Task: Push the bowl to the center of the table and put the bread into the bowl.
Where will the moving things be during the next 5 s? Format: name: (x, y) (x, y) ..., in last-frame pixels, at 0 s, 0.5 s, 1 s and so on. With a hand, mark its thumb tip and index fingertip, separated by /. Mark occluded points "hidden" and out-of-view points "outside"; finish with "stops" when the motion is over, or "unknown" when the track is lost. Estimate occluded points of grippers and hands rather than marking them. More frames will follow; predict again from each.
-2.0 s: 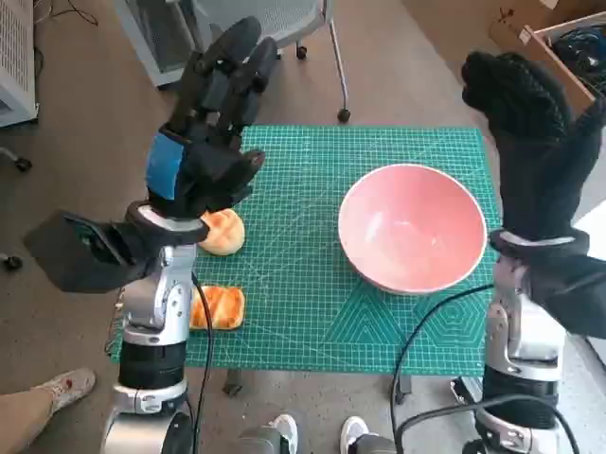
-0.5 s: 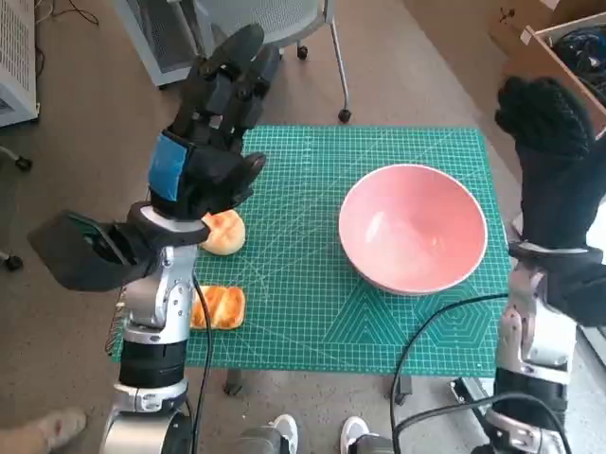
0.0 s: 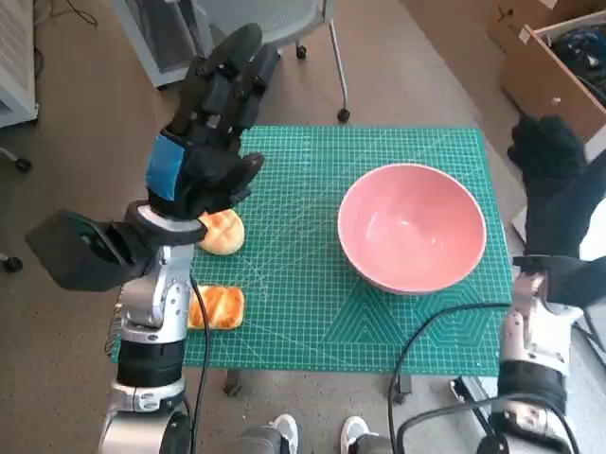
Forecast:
pink bowl: (412, 230) (412, 230) (398, 233) (378, 233) (357, 232) (344, 231) stops
left robot hand: (259, 158)/(272, 48) (258, 157)/(269, 48) (252, 160)/(262, 49) (243, 161)/(252, 52) (235, 157)/(244, 54) (233, 157)/(241, 58) (231, 159)/(239, 60) (228, 170)/(236, 71) (203, 218)/(212, 117) (182, 276)/(209, 187) (181, 313)/(223, 231)
right robot hand: (604, 149)/(555, 119) (569, 169)/(521, 152) (530, 169)/(485, 157) (500, 160)/(456, 151) (480, 146)/(434, 138) (469, 136)/(423, 127) (506, 126)/(453, 111) (570, 119)/(502, 84) (594, 141)/(514, 91) (580, 139)/(500, 90) (567, 133)/(489, 88)

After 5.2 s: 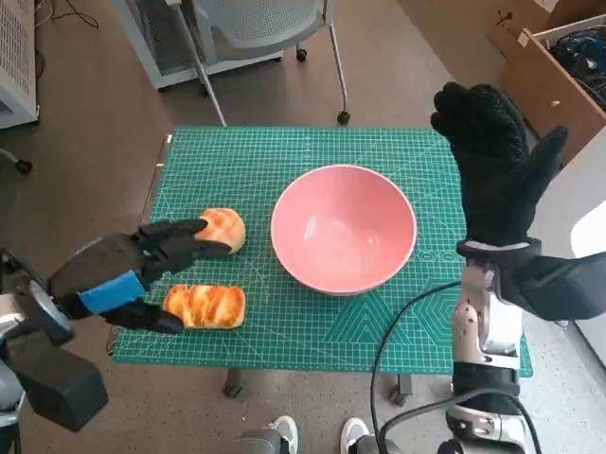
long ridged bread: (204, 307) (204, 307) (204, 307) (205, 308) (207, 308) (220, 287) (251, 239) (327, 227) (348, 244) (343, 246) (336, 247)
left robot hand: (181, 327)/(228, 249) (191, 342)/(239, 267) (205, 349)/(249, 280) (217, 342)/(254, 288) (216, 333)/(254, 294) (224, 312)/(268, 273) (254, 266)/(305, 221) (331, 256)/(384, 215) (342, 262)/(401, 213) (344, 259)/(405, 190) (310, 247)/(360, 156)
right robot hand: (562, 131)/(485, 88) (558, 129)/(480, 88) (557, 129)/(479, 89) (556, 130)/(479, 90) (558, 132)/(481, 91) (564, 133)/(486, 91) (567, 134)/(489, 92) (579, 141)/(500, 96) (595, 147)/(514, 100) (597, 149)/(515, 103) (591, 149)/(510, 102)

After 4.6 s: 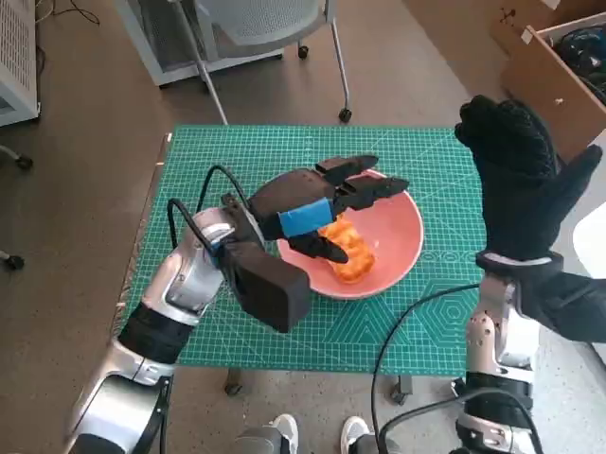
round bread bun: hidden (220, 232) (220, 232) (220, 232) hidden hidden hidden hidden hidden (264, 169) (325, 205)
left robot hand: (345, 258)/(406, 184) (301, 244)/(348, 149) (235, 214)/(263, 109) (226, 232)/(251, 146) (231, 242)/(253, 168) (235, 251)/(255, 191) (240, 252)/(256, 205) (243, 241)/(256, 205) (252, 220)/(268, 189) (278, 200)/(304, 167) (330, 236)/(368, 209)
right robot hand: (597, 149)/(514, 103) (590, 149)/(508, 102) (583, 149)/(504, 104) (574, 144)/(496, 100) (578, 143)/(499, 99) (582, 143)/(502, 98) (583, 144)/(502, 100) (582, 148)/(503, 103) stops

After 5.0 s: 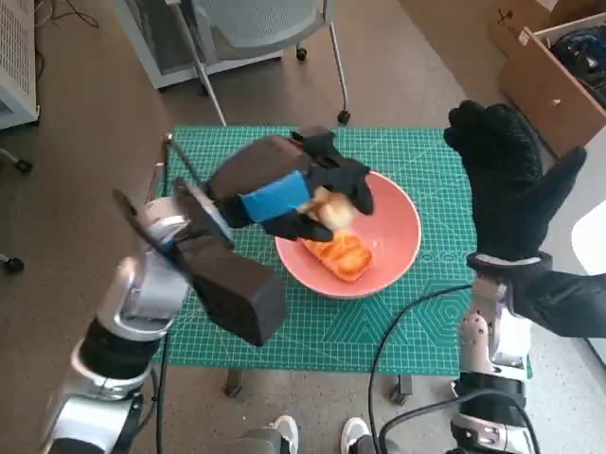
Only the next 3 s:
round bread bun: (325, 205) (346, 227) (361, 242) (372, 249) (365, 225) (358, 221) (358, 221)
left robot hand: (330, 236)/(368, 209) (347, 259)/(394, 220) (348, 233)/(385, 160) (338, 204)/(364, 99) (288, 162)/(299, 40) (249, 139)/(261, 12) (250, 143)/(265, 20)
right robot hand: (580, 151)/(501, 107) (591, 153)/(507, 107) (599, 150)/(515, 101) (604, 143)/(524, 89) (604, 129)/(531, 63) (604, 123)/(531, 52) (604, 121)/(528, 50)

